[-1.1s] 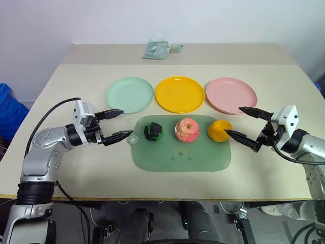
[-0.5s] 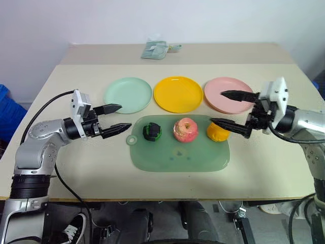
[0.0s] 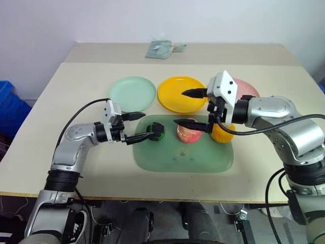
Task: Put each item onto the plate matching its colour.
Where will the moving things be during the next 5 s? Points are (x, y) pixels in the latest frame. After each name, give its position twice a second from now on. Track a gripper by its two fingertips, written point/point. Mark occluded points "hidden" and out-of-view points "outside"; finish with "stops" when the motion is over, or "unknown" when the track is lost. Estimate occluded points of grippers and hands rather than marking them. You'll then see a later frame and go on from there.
dark green toy watermelon: (156, 132) (156, 132) (154, 131) (146, 120) (117, 76) (113, 87) (112, 95) (112, 97) stops
pink apple: (189, 131) (189, 131) (188, 131) (188, 131) (188, 131) (188, 130) (187, 130) (186, 130) (188, 131) (203, 117) (228, 92)
left gripper: (146, 114)/(154, 134) (157, 119)/(164, 137) (157, 124)/(164, 138) (148, 114)/(156, 125) (115, 72)/(128, 76) (125, 92)/(133, 104) (140, 113)/(142, 135) (146, 115)/(149, 139) (147, 114)/(150, 138) (145, 108)/(150, 131) (141, 99)/(149, 121)
right gripper: (181, 93)/(173, 120) (180, 87)/(169, 114) (182, 86)/(171, 112) (180, 84)/(169, 110) (175, 86)/(164, 110) (177, 97)/(167, 120) (179, 110)/(172, 132) (184, 118)/(177, 136) (187, 120)/(181, 138) (203, 105)/(194, 119) (228, 81)/(217, 89)

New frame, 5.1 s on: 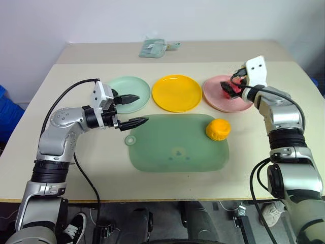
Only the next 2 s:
pink apple: (233, 87) (235, 83) (235, 81) stops
yellow-orange citrus fruit: (218, 130) (217, 130) (216, 130) (206, 112) (189, 85)
left gripper: (140, 97)/(149, 118) (143, 104)/(148, 127) (147, 113)/(148, 139) (140, 107)/(147, 129) (128, 95)/(144, 110)
right gripper: (233, 76)/(221, 82) (232, 86)/(217, 96) (221, 116)/(214, 130) (209, 106)/(202, 119) (192, 81)/(184, 92)

